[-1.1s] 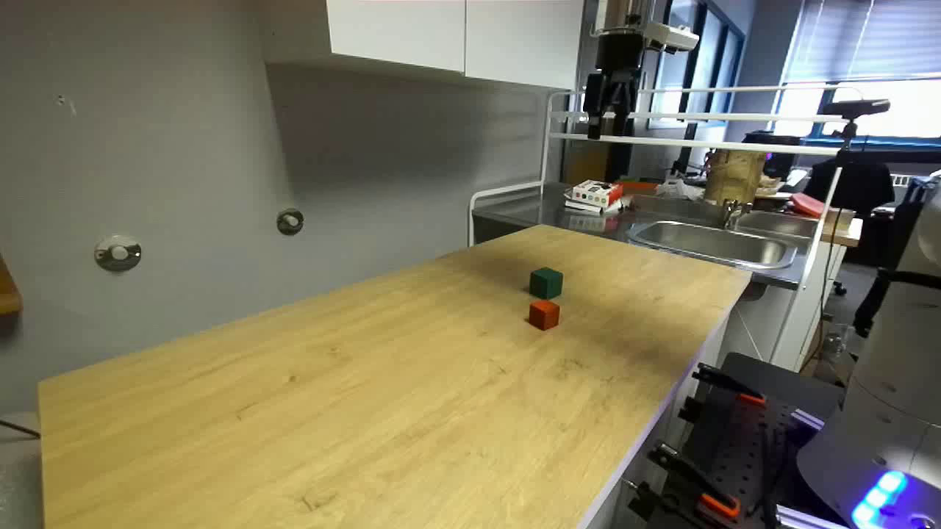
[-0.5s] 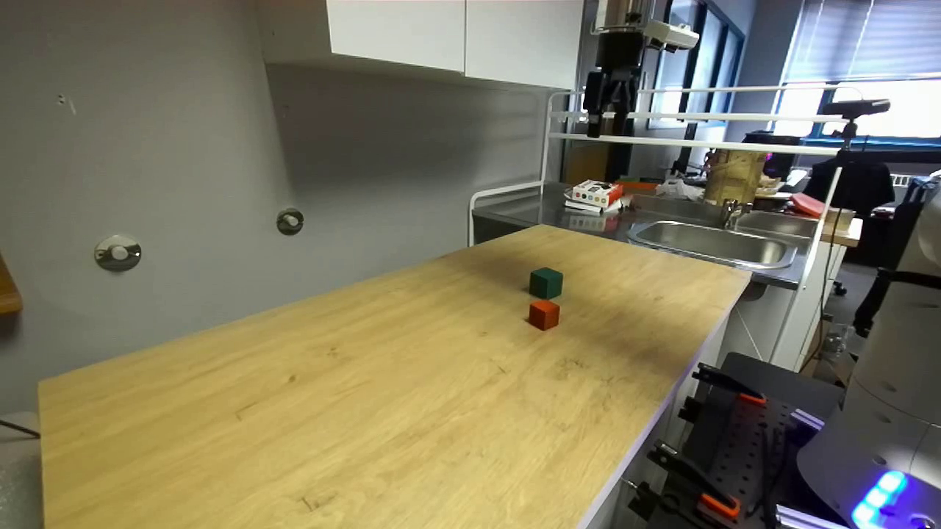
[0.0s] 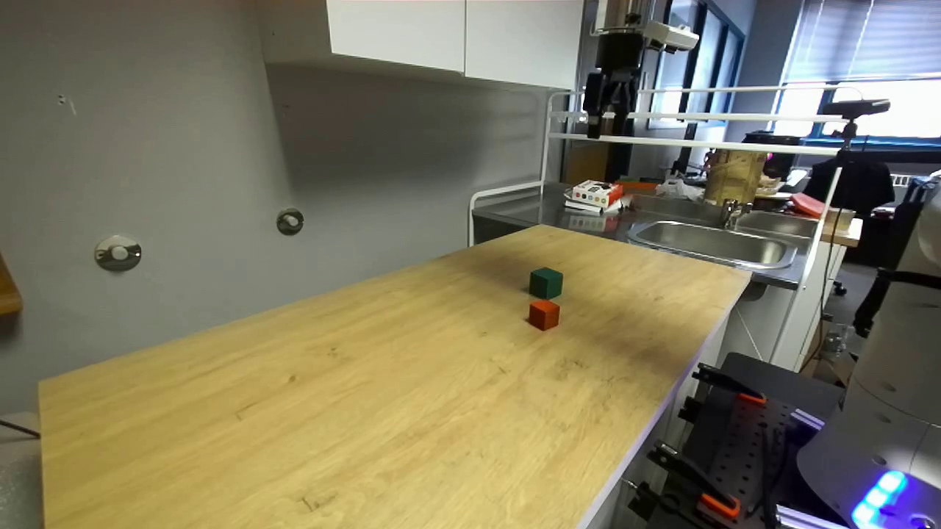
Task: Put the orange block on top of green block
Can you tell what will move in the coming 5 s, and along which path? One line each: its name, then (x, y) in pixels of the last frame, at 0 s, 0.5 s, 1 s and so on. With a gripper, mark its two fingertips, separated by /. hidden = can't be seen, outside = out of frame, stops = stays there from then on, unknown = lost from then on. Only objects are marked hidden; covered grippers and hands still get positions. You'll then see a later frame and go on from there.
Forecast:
orange block: (544, 314) (544, 314) (544, 314) (544, 314) (544, 314) (544, 314) (539, 315) (532, 313) (527, 291) (537, 255) (545, 258)
gripper: (618, 134)/(595, 137) (611, 147)/(587, 151) (578, 180)/(552, 184) (561, 219)/(530, 218) (561, 258)/(526, 256) (570, 291)/(532, 294) (566, 306)/(530, 309) (545, 316)/(527, 318) (537, 288)/(521, 291) (548, 255)/(532, 256) (557, 256)/(541, 257)

